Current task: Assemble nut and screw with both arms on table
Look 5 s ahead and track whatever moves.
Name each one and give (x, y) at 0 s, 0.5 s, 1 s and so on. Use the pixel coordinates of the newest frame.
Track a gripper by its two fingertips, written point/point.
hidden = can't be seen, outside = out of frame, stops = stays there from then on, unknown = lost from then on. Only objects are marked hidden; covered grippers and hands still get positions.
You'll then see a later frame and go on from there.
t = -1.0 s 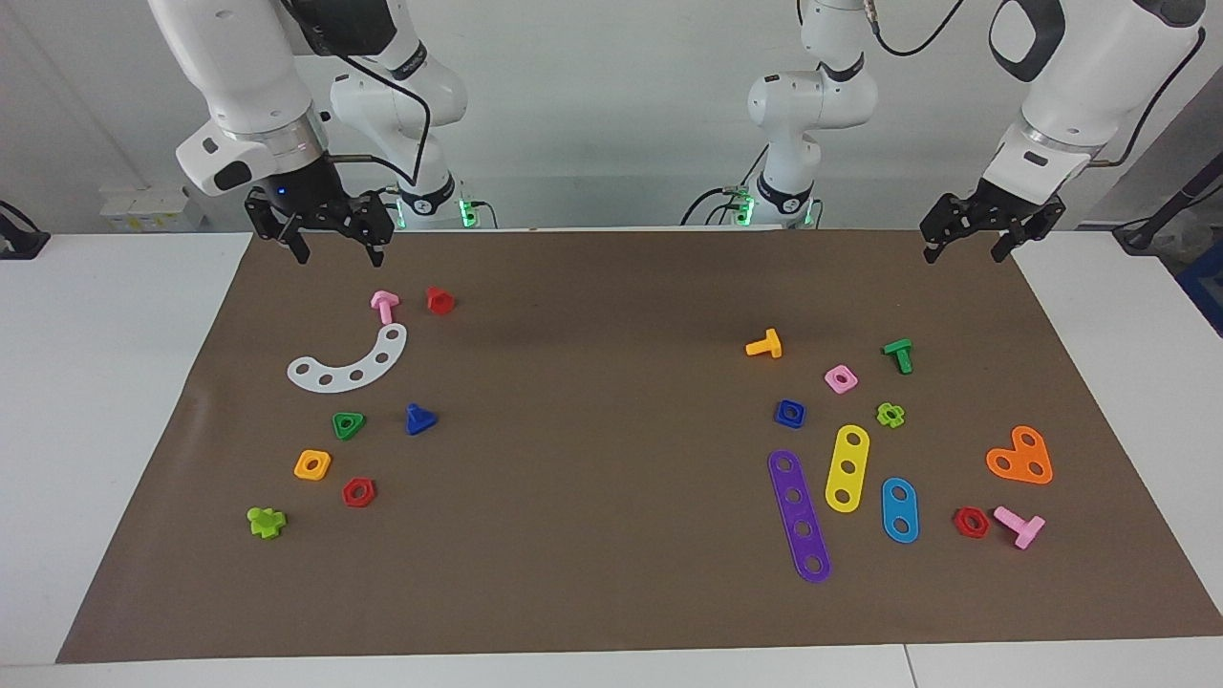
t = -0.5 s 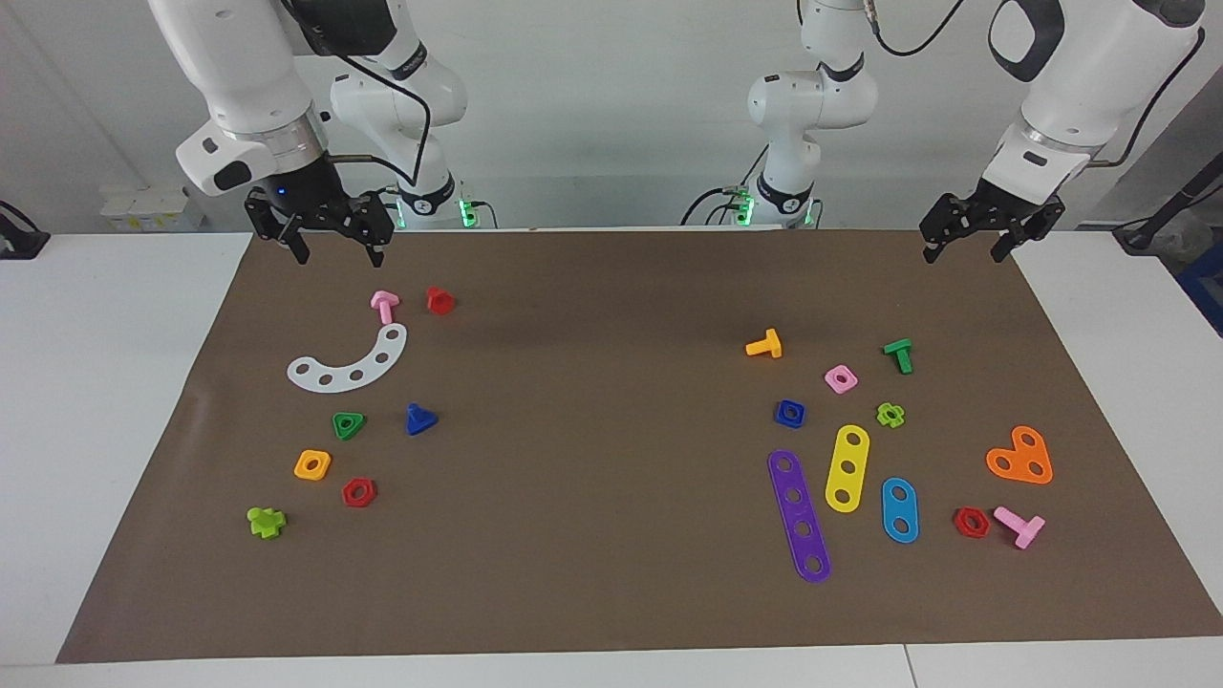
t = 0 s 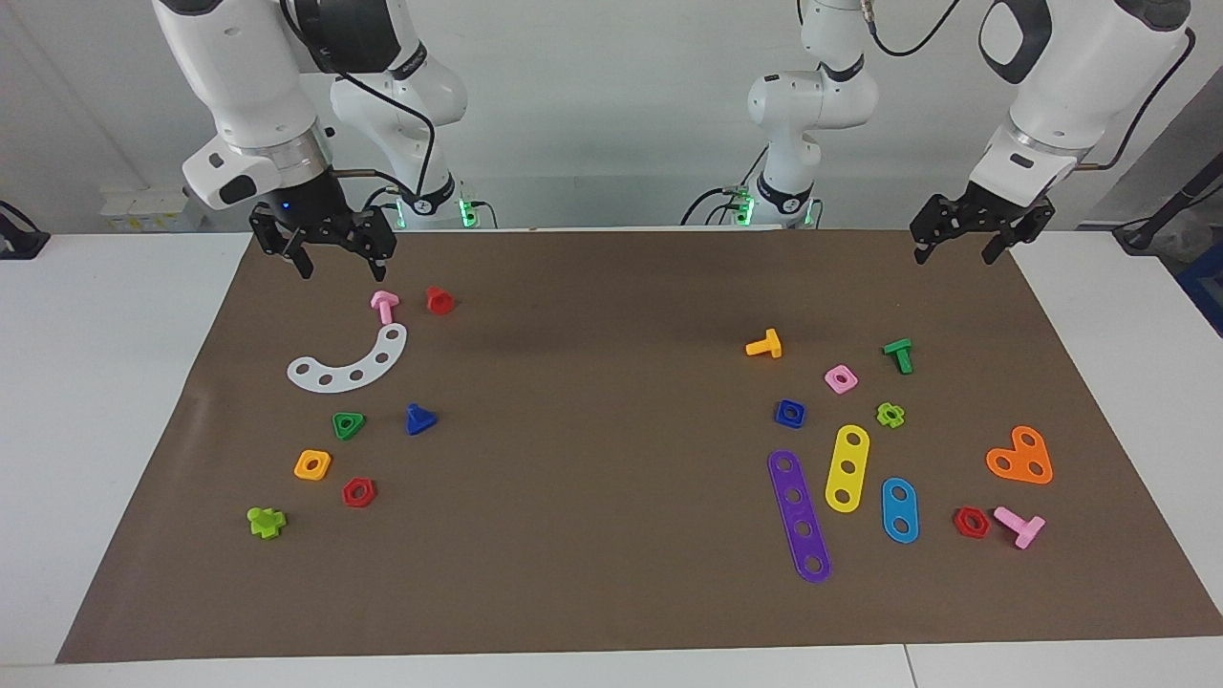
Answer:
blue triangular-head screw: (420, 419) (420, 419) (420, 419) (420, 419) (420, 419) (454, 404) (526, 382) (577, 371) (592, 373) stops
blue square nut: (789, 413) (789, 413) (789, 413) (789, 413) (789, 413) (789, 413) (786, 410) (787, 401) (761, 396) (716, 387) (628, 366)
robot's left gripper: (906, 264)/(970, 265) (861, 304)/(924, 309) (807, 370)/(865, 382) (795, 400)/(847, 418) (777, 403)/(826, 421) (765, 407)/(808, 423) (774, 408)/(799, 418) (775, 398)/(801, 404) (747, 400)/(774, 399) (691, 394)/(716, 390) (615, 370)/(639, 363)
robot's right gripper: (316, 287)/(382, 290) (335, 336)/(396, 338) (363, 397)/(418, 397) (390, 422)/(436, 420) (406, 422)/(433, 420) (430, 407)/(441, 406) (529, 381)/(540, 381) (577, 372)/(588, 372) (583, 375)/(599, 374) (526, 367)/(580, 370) (401, 329)/(460, 338)

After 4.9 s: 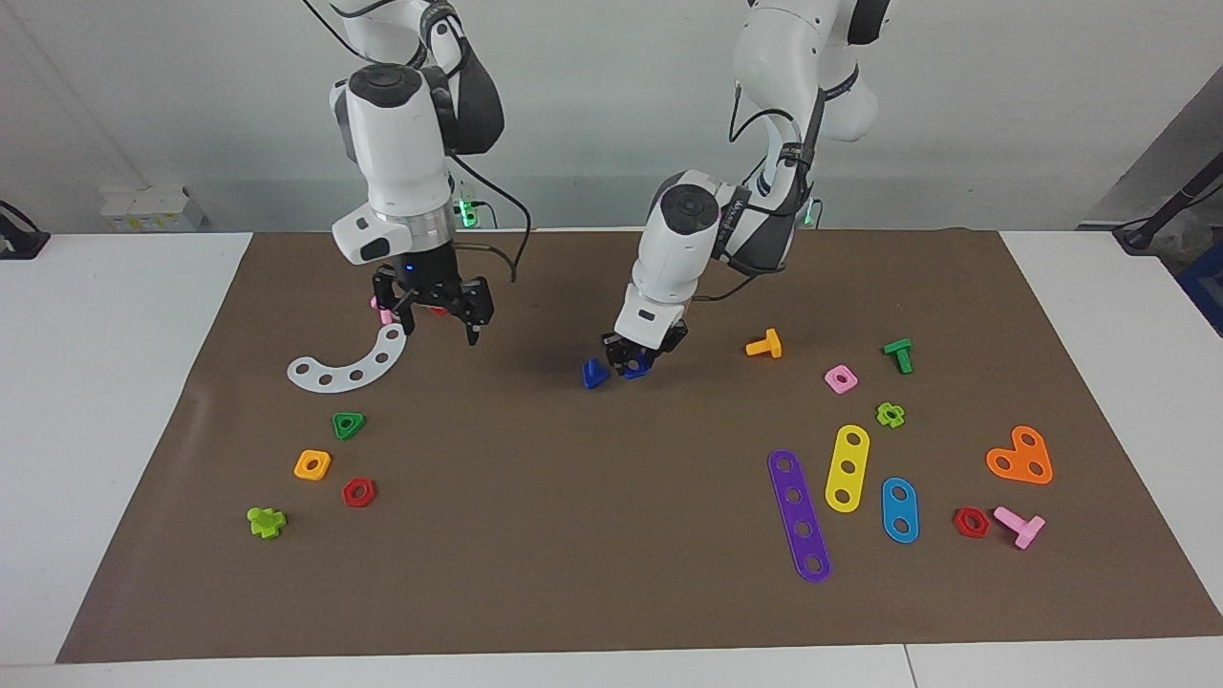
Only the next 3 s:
blue square nut: (633, 367) (598, 361) (597, 366) stops
robot's left gripper: (622, 373)/(646, 367) (583, 366)/(606, 360) (581, 373)/(603, 366) (581, 377)/(603, 371) (614, 412)/(659, 399) (766, 348)/(818, 345) (935, 321)/(1005, 323)
robot's right gripper: (414, 332)/(473, 341) (322, 303)/(385, 310) (292, 273)/(361, 278) (295, 265)/(363, 269) stops

